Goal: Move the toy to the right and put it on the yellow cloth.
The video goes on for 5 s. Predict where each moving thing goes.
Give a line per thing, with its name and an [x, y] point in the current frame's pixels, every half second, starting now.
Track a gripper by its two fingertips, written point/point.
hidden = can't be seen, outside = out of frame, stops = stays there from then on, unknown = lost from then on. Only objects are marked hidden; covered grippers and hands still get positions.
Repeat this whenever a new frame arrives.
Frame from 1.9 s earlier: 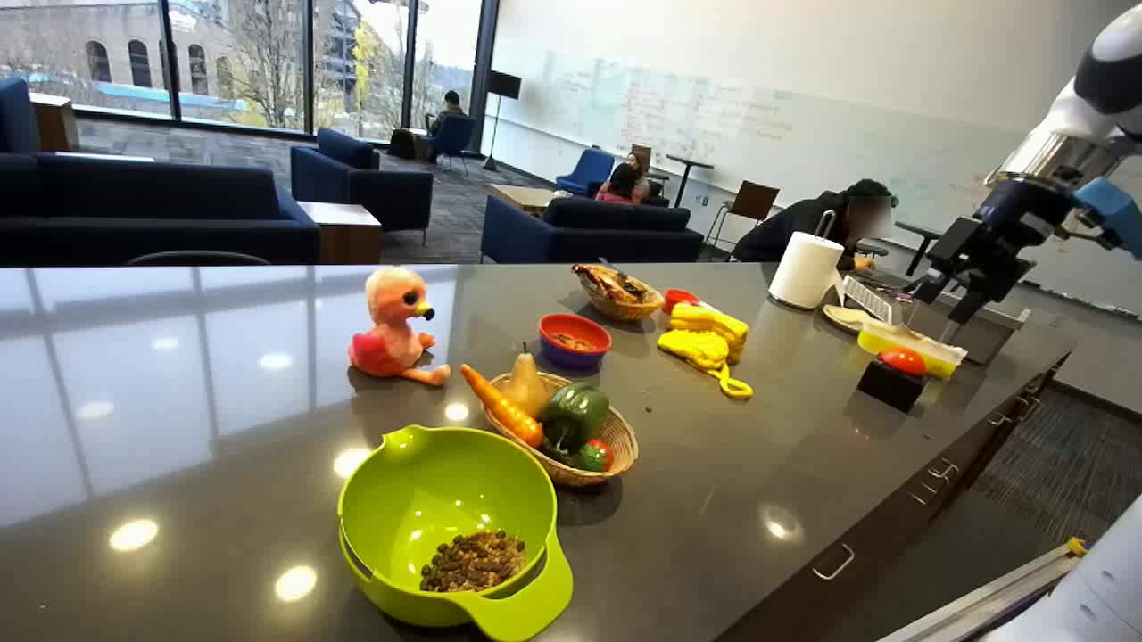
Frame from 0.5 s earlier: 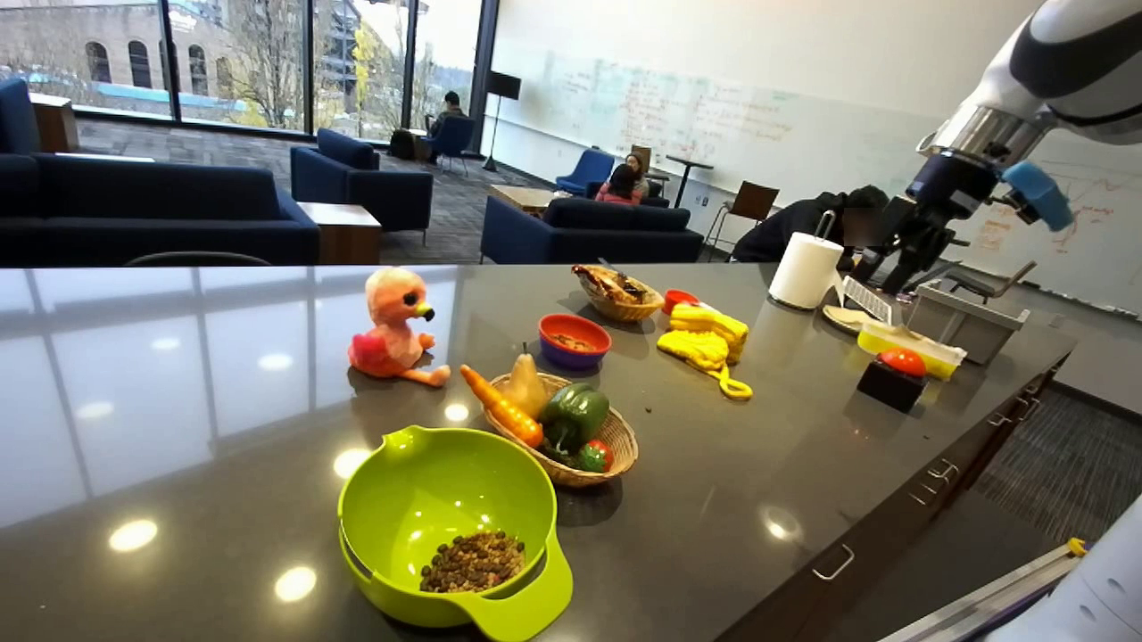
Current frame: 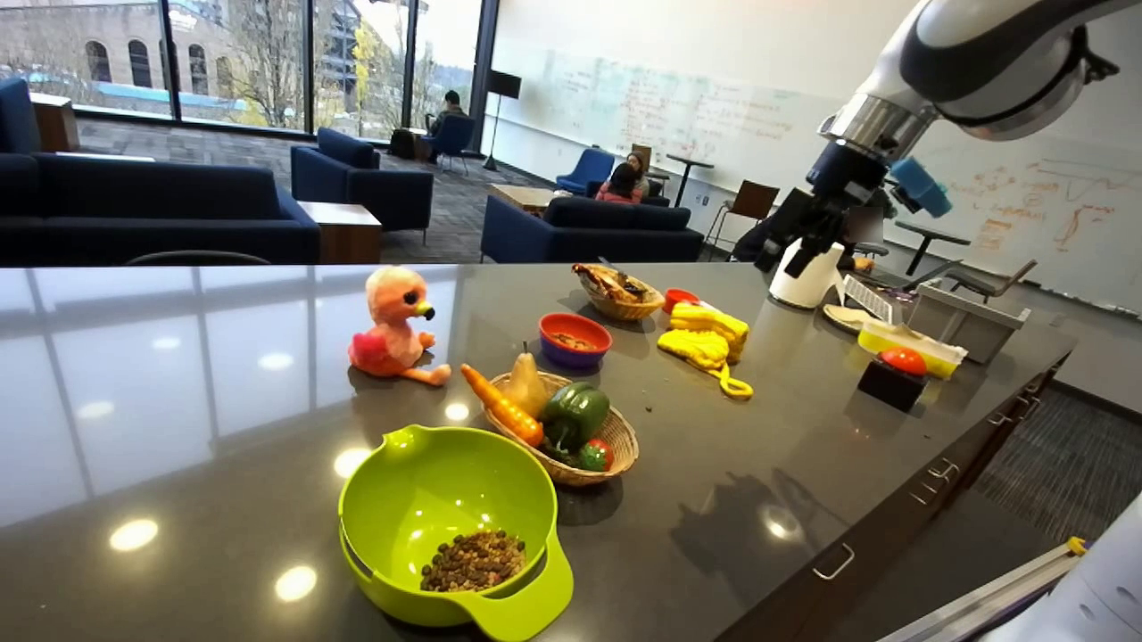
pink plush flamingo toy: [394, 330] [394, 330] [394, 330] [394, 330] [394, 330] [394, 330] [394, 330] [394, 330] [396, 330] [407, 314] [426, 282]
gripper: [786, 279]/[759, 274] [693, 251]/[667, 251] [615, 218]/[588, 217] [533, 204]/[502, 199] [474, 219]/[442, 214] [444, 262]/[408, 258] [426, 275]/[389, 270] [412, 285]/[375, 281] [409, 296]/[371, 298] [413, 294]/[391, 297] [435, 253]/[417, 255]

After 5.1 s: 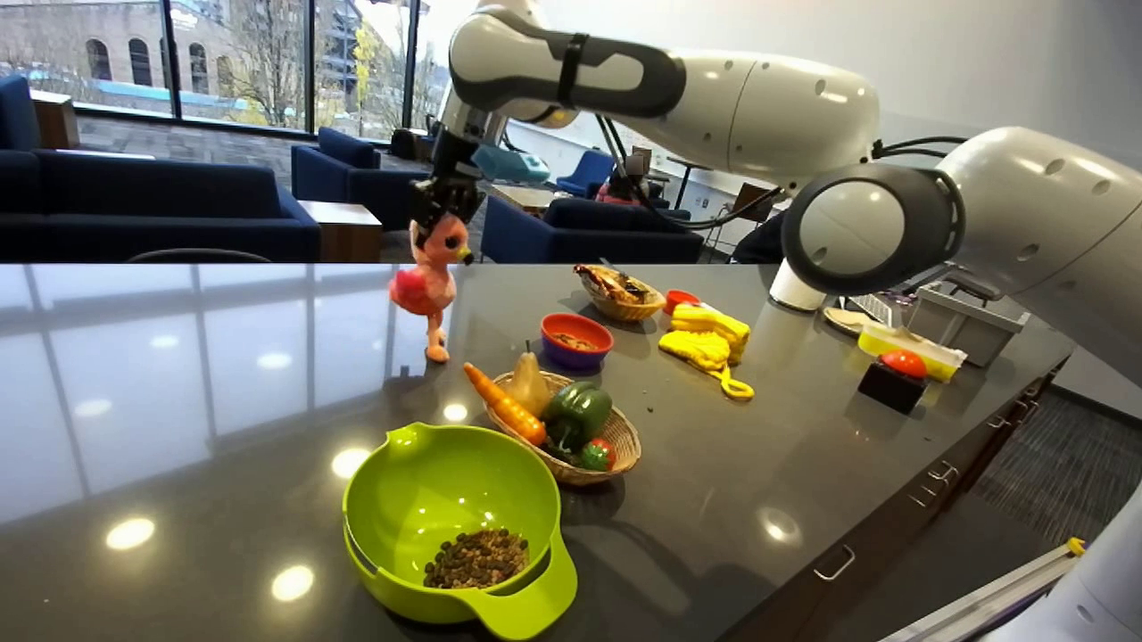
pink plush flamingo toy: [430, 276] [491, 228] [551, 216] [580, 215] [608, 214] [590, 213] [575, 218] [569, 221] [565, 218] [572, 222] [599, 236]
gripper: [441, 246]/[423, 247] [502, 200]/[484, 199] [561, 188]/[543, 186] [610, 187]/[591, 185] [625, 187]/[604, 184] [602, 184]/[579, 180] [592, 192]/[571, 187] [587, 200]/[567, 196] [579, 194]/[559, 188] [583, 194]/[562, 189] [613, 212]/[594, 208]

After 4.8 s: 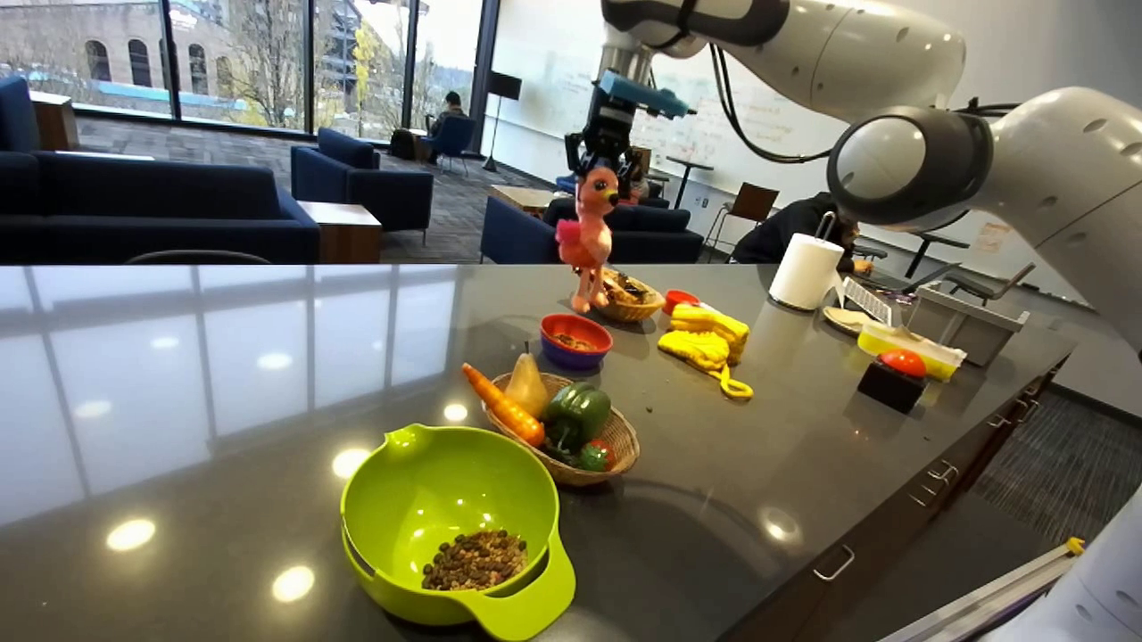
pink plush flamingo toy: [589, 232] [613, 242] [626, 241] [643, 251] [668, 273] [679, 295] [692, 314] [704, 327] stops
gripper: [600, 205]/[581, 201] [623, 216]/[606, 213] [638, 217]/[620, 214] [656, 226]/[638, 222] [681, 248]/[663, 245] [695, 269]/[677, 264] [711, 289]/[694, 285] [726, 309]/[709, 304] [727, 322]/[711, 316] [732, 325]/[705, 315] [735, 322]/[700, 307]

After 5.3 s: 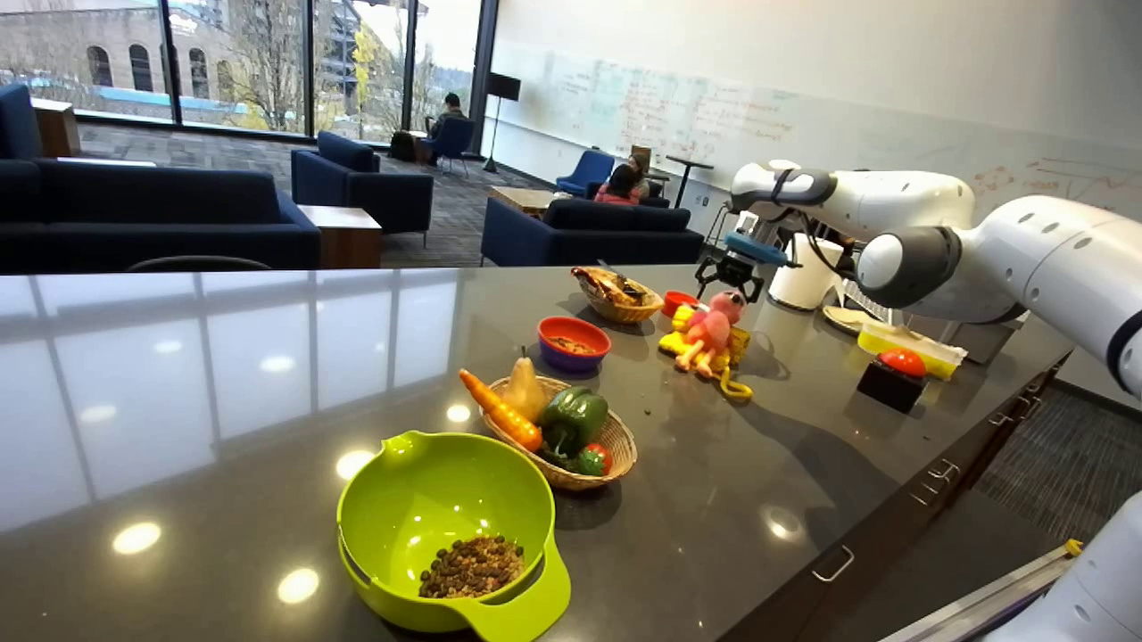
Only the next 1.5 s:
gripper: [734, 316]/[700, 301] [732, 305]/[700, 290] [733, 290]/[701, 276] [729, 267]/[698, 254]

